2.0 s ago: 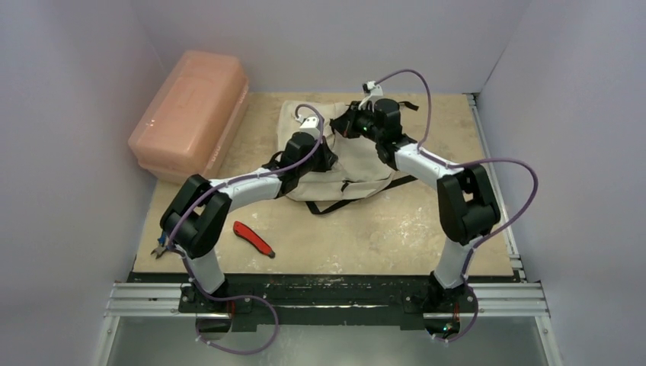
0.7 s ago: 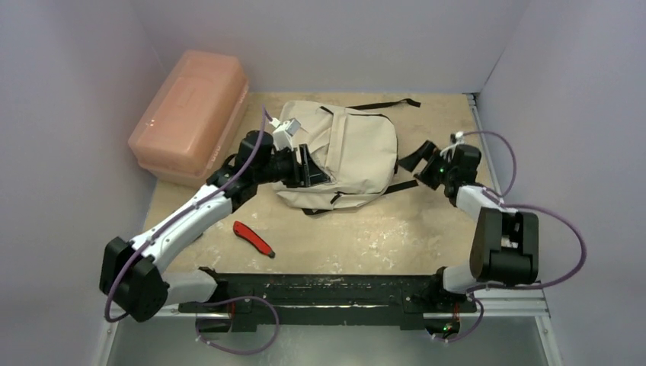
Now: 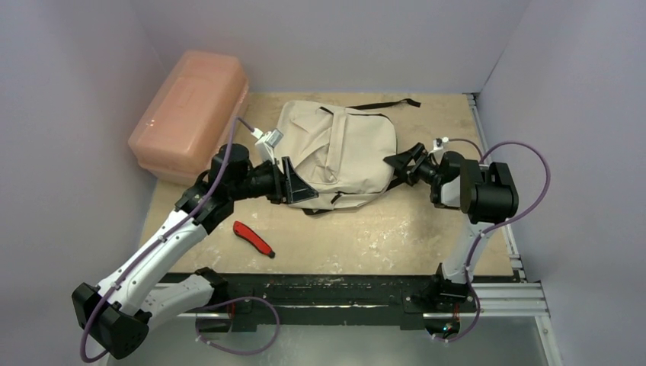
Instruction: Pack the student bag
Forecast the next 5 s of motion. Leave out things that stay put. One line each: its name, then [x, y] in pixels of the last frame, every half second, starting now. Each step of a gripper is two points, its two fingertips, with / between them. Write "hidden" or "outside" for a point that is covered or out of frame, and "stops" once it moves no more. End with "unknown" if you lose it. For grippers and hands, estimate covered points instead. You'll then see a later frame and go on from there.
beige backpack: [337, 155] [326, 142] [328, 110] [326, 100] [322, 103] [318, 106] [317, 108] [317, 110] [317, 113] [315, 108] [331, 105]
robot's left gripper: [308, 193]/[317, 193] [309, 195]/[318, 194] [296, 186]/[306, 185] [286, 182]/[297, 180] [285, 182]/[297, 179] [287, 140]/[303, 129] [299, 102]/[314, 94] [299, 103]/[314, 96] [283, 116]/[299, 107] [247, 122]/[269, 116] [274, 132]/[292, 123]
robot's right gripper: [385, 158]/[391, 169] [377, 131]/[377, 131] [338, 46]/[338, 46] [326, 67]/[326, 67] [320, 59]/[336, 58] [323, 60]/[340, 59] [321, 91]/[340, 84] [303, 74]/[324, 63] [288, 86]/[288, 86] [311, 48]/[311, 48] [380, 62]/[380, 62]

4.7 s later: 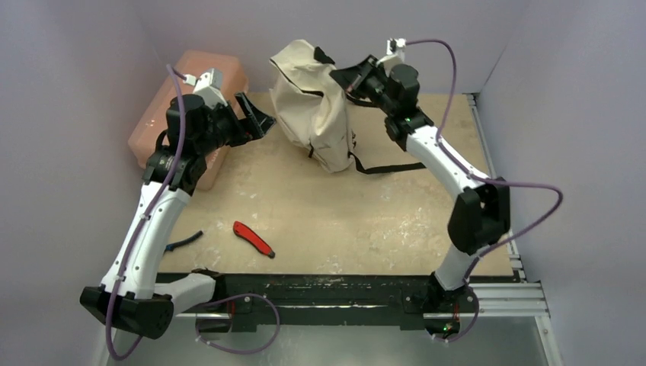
beige backpack: [314, 106] [339, 104] [343, 107] [337, 111] [331, 122] [329, 144] [326, 146] [321, 150] [332, 144] [330, 145] [324, 150]
robot's left gripper: [253, 126]/[274, 120] [286, 119]/[303, 109] [318, 85]/[334, 65] [320, 81]/[320, 81] [309, 83]/[309, 83] [313, 100]/[319, 96] [278, 106]/[297, 96] [291, 132]/[306, 122] [334, 124]/[341, 118] [317, 127]/[333, 120] [300, 124]/[316, 120]
robot's right gripper: [334, 70]/[334, 70] [382, 50]/[382, 50] [373, 57]/[373, 57] [361, 63]/[361, 63] [366, 77]/[366, 77] [368, 90]/[368, 90] [357, 87]/[376, 86] [347, 94]/[368, 89] [357, 96]/[380, 94] [355, 110]/[376, 108] [362, 101]/[384, 97]

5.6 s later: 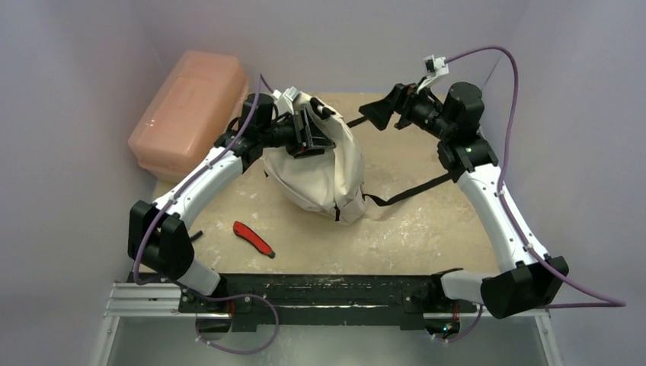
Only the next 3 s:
beige backpack: [316, 159] [325, 151] [350, 136] [362, 136] [368, 137] stops
robot's left gripper: [325, 151]/[334, 145] [334, 137]/[344, 130] [319, 132]/[332, 127] [286, 133]/[301, 134] [291, 148]/[304, 147] [282, 151]/[297, 151] [212, 134]/[239, 141]
robot's right gripper: [361, 106]/[381, 100] [351, 137]/[364, 132] [394, 110]/[399, 112] [411, 108]/[436, 115] [372, 122]/[378, 125] [383, 110]/[401, 115] [437, 112]/[470, 113]

